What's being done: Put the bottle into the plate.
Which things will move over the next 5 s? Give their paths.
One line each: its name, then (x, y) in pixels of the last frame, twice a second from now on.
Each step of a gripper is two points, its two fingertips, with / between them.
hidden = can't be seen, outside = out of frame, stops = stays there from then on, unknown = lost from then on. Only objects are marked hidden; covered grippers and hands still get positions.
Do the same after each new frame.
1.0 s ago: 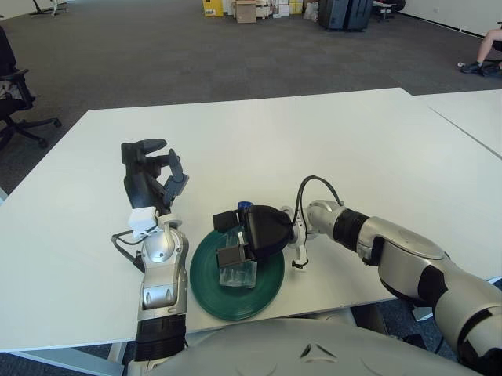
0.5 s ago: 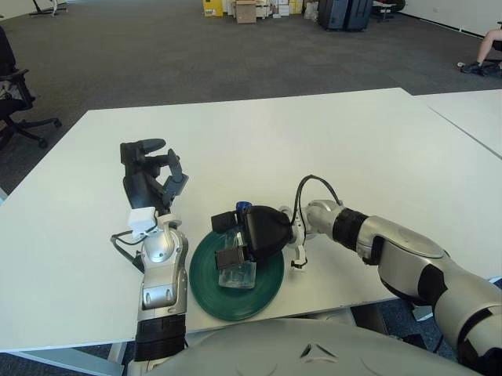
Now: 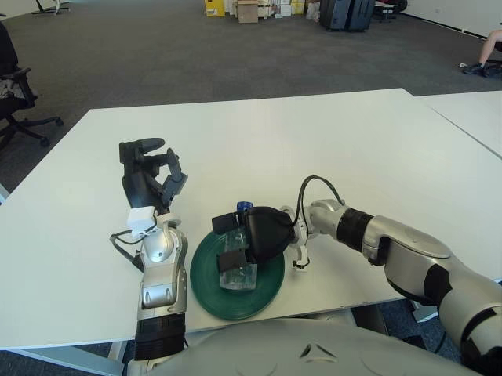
clear plastic bottle with blue cap: (240, 251) (238, 266) stops
left gripper: (169, 149)/(164, 142) (169, 148)/(163, 141) (168, 148)/(162, 141) (167, 148)/(162, 141) (166, 148)/(161, 141) (163, 149)/(158, 142) (161, 150)/(155, 143) (167, 155)/(162, 148) (182, 169)/(179, 163) (192, 178)/(188, 172) (192, 178)/(189, 173)
right gripper: (252, 255)/(225, 266) (264, 271)/(212, 270) (267, 272)/(204, 268) (265, 268)/(199, 257) (263, 249)/(205, 220) (264, 204)/(232, 150) (274, 159)/(267, 109) (290, 151)/(288, 122) (302, 162)/(299, 140) (312, 165)/(310, 146) (316, 164)/(314, 146)

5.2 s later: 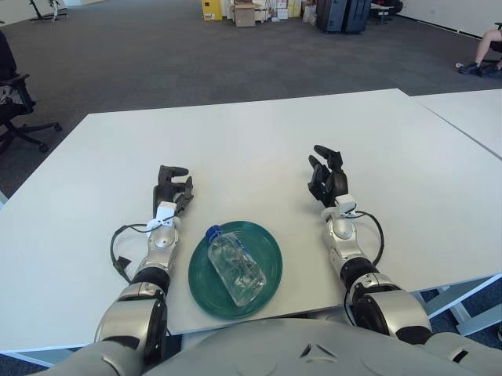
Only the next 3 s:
left gripper: (191, 177)/(188, 172) (175, 174)/(172, 166) stops
right gripper: (317, 164)/(315, 146) (323, 163)/(318, 144) (323, 162)/(318, 145) (309, 169)/(307, 157) (297, 172)/(296, 163) (292, 170)/(293, 164) (291, 169)/(294, 163)

